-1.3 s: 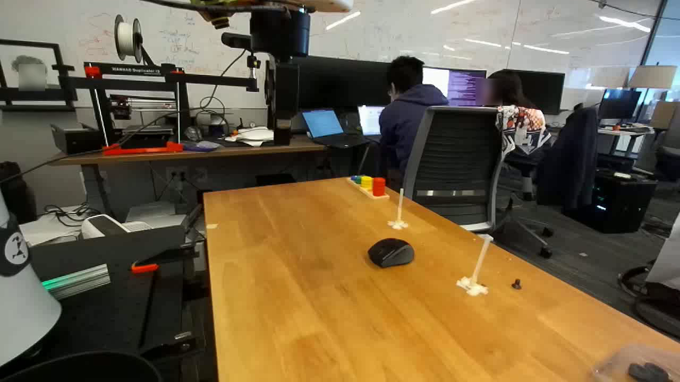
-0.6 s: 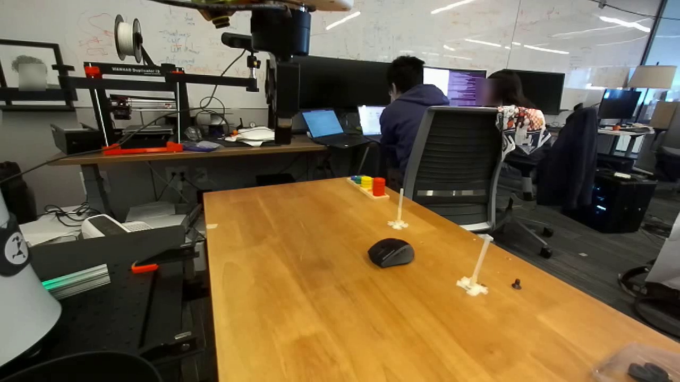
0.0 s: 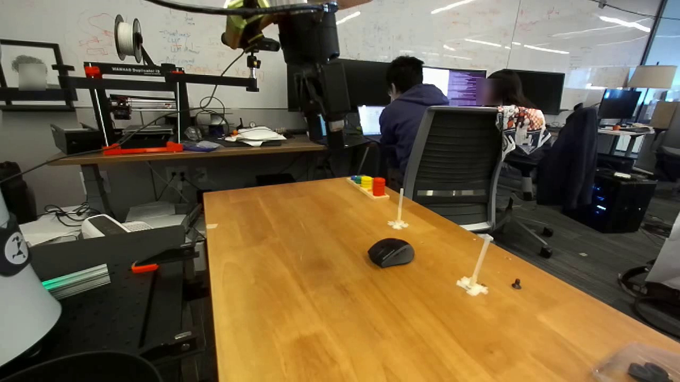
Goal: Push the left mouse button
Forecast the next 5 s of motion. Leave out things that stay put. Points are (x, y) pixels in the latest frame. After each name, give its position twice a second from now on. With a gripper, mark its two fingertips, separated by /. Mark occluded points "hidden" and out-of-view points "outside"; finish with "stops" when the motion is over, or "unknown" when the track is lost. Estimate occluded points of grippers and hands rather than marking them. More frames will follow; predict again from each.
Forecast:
gripper: (337, 149)/(318, 142) (369, 189)/(358, 184) (385, 225)/(385, 224) (395, 244)/(395, 244) (386, 249)/(386, 249) (389, 249)/(389, 249) (389, 245)/(389, 245) (369, 229)/(369, 229) (347, 206)/(347, 205) (357, 168)/(356, 168) (387, 142)/(386, 141)

